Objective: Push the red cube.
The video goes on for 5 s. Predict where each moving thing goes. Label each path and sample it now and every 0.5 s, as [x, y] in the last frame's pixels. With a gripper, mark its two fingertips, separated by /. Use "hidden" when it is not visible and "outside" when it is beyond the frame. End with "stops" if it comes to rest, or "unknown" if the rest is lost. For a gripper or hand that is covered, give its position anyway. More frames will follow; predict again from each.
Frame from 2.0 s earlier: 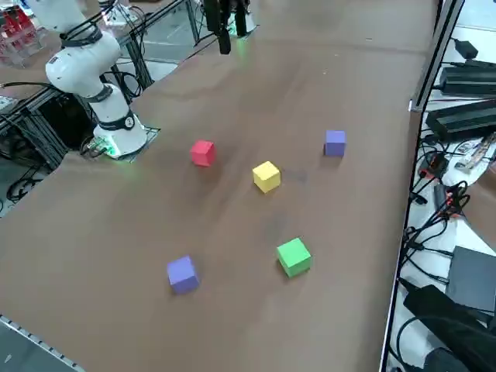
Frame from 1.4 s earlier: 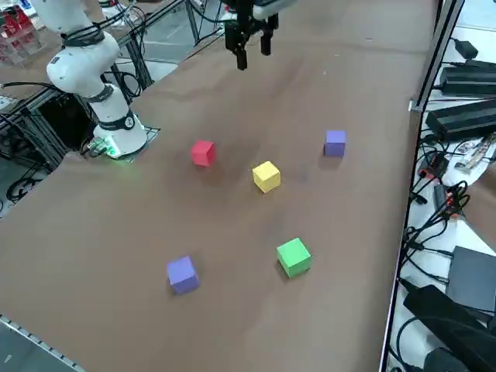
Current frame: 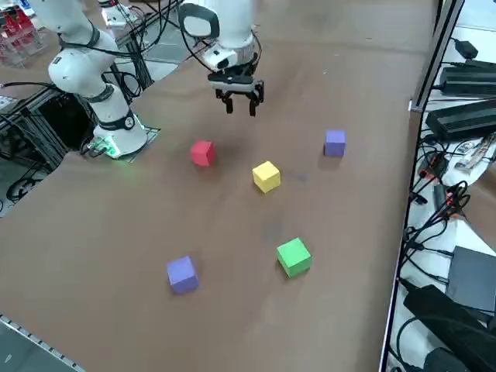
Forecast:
red cube: [203, 153] [203, 153] [203, 153] [203, 153] [203, 153] [203, 153] [203, 153] [203, 153] [199, 159] [195, 165] [190, 172]
gripper: [230, 114]/[253, 116] [228, 121]/[247, 125] [221, 131]/[235, 136] [217, 138]/[229, 142] [215, 141]/[225, 145] [213, 143]/[224, 147] [210, 145]/[220, 149] [206, 148]/[216, 153] [202, 155]/[211, 160] [197, 161]/[207, 166] [192, 167]/[202, 172]

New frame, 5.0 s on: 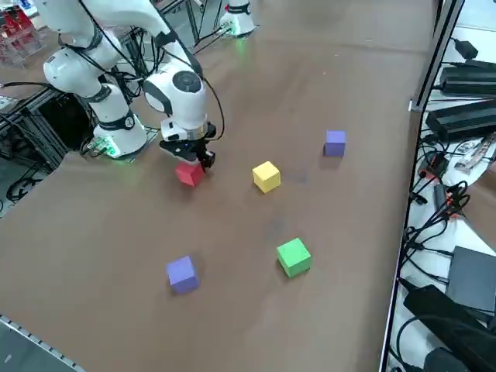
red cube: [190, 172] [179, 182] [167, 193] [156, 203] [148, 214] [141, 225] [134, 235] [128, 240] [124, 243] stops
gripper: [192, 167]/[202, 172] [182, 177]/[192, 182] [170, 186]/[180, 191] [158, 196]/[168, 201] [151, 207]/[162, 212] [144, 218]/[156, 223] [137, 227]/[149, 232] [131, 234]/[143, 239] [127, 236]/[141, 242] [126, 235]/[141, 240] [121, 220]/[148, 230]

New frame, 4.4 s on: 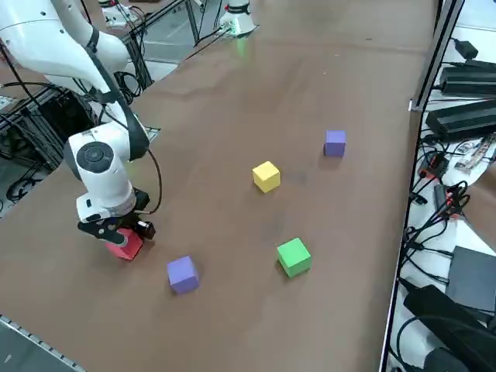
gripper: [126, 236]/[141, 241] [122, 225]/[145, 234] [138, 202]/[166, 211] [176, 163]/[208, 167] [209, 133]/[241, 127] [234, 111]/[261, 98] [243, 104]/[265, 86] [250, 82]/[271, 66] [253, 69]/[270, 54] [243, 63]/[259, 45] [231, 63]/[246, 44]

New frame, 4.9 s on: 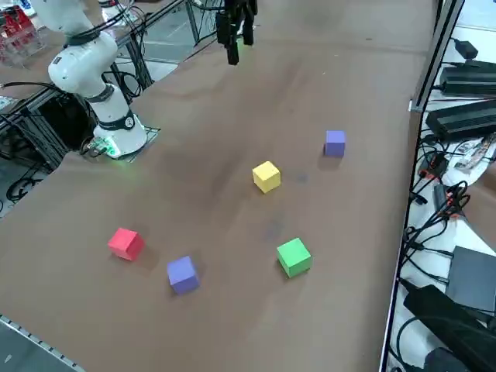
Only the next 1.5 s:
gripper: [233, 64]/[248, 46] [229, 57]/[244, 38] [227, 50]/[242, 32] [226, 49]/[242, 31]

